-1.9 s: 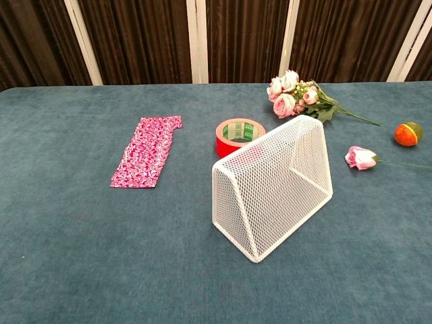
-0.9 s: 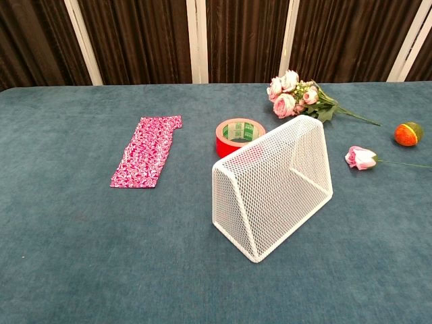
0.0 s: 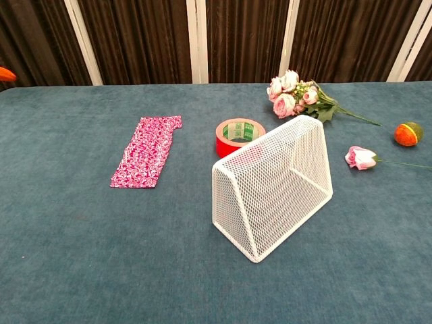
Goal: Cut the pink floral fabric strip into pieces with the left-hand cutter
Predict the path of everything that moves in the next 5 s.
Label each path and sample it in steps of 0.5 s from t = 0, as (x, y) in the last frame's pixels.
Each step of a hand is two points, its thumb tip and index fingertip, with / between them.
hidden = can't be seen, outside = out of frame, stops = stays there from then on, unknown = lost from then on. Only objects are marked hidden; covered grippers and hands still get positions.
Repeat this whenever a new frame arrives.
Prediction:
pink patterned playing card: (135, 176) (135, 176) (135, 176) (135, 176) (135, 176) (131, 176) (101, 178) (63, 179) (54, 180) stops
left robot hand: (0, 111)/(16, 78) (35, 140)/(83, 113) (77, 171)/(118, 152) (95, 189)/(132, 172) (99, 194)/(135, 180) (92, 198)/(130, 179) (59, 201)/(101, 182) (16, 202)/(61, 183) (3, 198)/(31, 173) (32, 178)/(69, 159) (78, 178)/(115, 164)

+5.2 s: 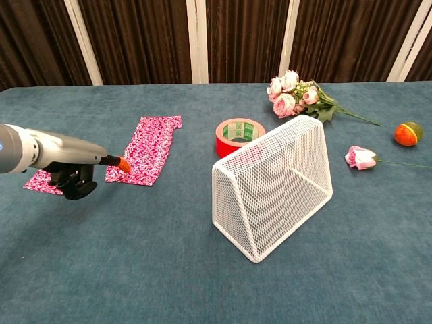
pink patterned playing card: (130, 172) (133, 170) (122, 178) (109, 186) (109, 187) (108, 189) (108, 188) (108, 190) (108, 198) (110, 205) (116, 219)
left robot hand: (96, 184)/(130, 171) (102, 189)/(136, 172) (89, 200)/(127, 184) (75, 211)/(116, 192) (72, 225)/(116, 205) (69, 219)/(115, 199) (68, 194)/(108, 179) (66, 197)/(103, 182) (61, 209)/(103, 191) (62, 220)/(107, 199) (63, 231)/(112, 211)

